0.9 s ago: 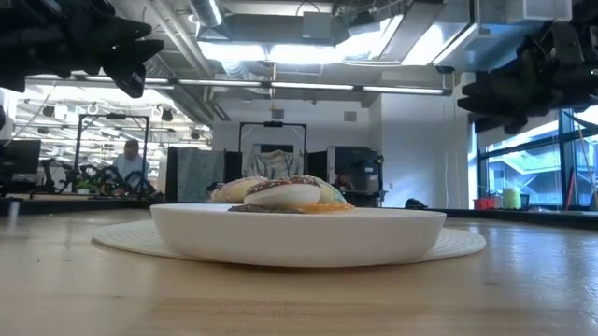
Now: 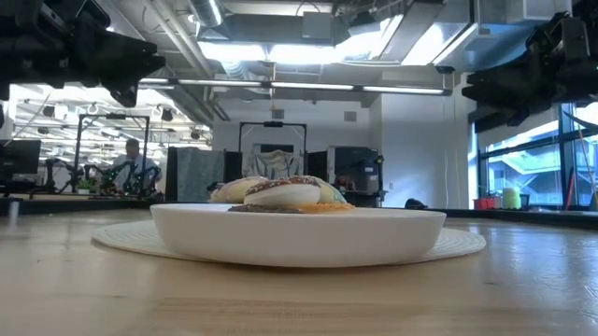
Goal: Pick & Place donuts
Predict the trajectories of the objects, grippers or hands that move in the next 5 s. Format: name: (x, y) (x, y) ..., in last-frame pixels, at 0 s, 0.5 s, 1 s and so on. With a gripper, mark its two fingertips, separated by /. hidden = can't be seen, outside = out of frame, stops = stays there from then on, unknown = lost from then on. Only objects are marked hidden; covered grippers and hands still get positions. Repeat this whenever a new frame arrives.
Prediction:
robot's left gripper: (165, 61)/(157, 51) (160, 70)/(152, 60) (153, 80)/(145, 70) stops

